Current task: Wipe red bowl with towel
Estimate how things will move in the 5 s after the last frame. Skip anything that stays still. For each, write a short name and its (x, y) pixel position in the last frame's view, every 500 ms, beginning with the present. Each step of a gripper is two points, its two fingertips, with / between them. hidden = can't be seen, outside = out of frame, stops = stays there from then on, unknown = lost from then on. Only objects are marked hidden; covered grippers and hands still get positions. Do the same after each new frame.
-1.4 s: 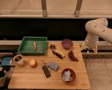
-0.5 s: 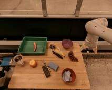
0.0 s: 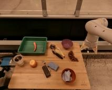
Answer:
robot's right gripper: (82, 50)/(97, 53) (82, 50)/(97, 53) (82, 50)/(96, 53) (75, 55)/(89, 56) (71, 59)/(85, 59) (70, 61)/(84, 60) (66, 69)/(80, 67) (62, 76)/(76, 74) (62, 76)/(76, 74) (62, 76)/(75, 75) (63, 75)/(75, 74)

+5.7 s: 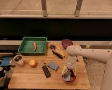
grey-blue towel: (68, 76) (68, 76) (68, 76) (68, 76) (68, 76) (68, 76) (68, 77) (69, 77) (70, 77) (69, 76) (68, 75)
robot's right gripper: (63, 74)/(75, 75) (64, 73)/(76, 74) (64, 73)/(76, 74) (66, 74)/(75, 75) (66, 74)/(75, 75) (65, 75)/(74, 76) (67, 76)/(71, 76) (69, 75)/(70, 75) (71, 76)/(72, 76) (73, 74)/(74, 74) (67, 72)/(68, 72)

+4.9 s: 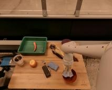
grey-blue towel: (68, 74) (69, 78) (71, 77) (70, 76) (67, 76) (71, 78) (72, 74) (67, 73) (68, 75) (73, 76) (71, 72)
robot's right gripper: (68, 72)/(69, 72) (68, 76)/(69, 76) (75, 77)/(76, 77) (72, 72)/(73, 72) (68, 75)/(69, 74) (75, 78)/(75, 78) (75, 72)/(76, 72) (69, 70)/(70, 70) (70, 74)/(71, 74) (76, 75)/(77, 75) (73, 70)/(74, 70)

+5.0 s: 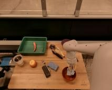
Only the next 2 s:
grey-blue towel: (71, 72) (68, 77) (72, 78) (71, 73) (67, 75)
robot's right gripper: (73, 70)/(74, 70) (71, 75)/(71, 75) (75, 77)/(76, 77) (73, 71)/(74, 71) (67, 72)/(68, 71)

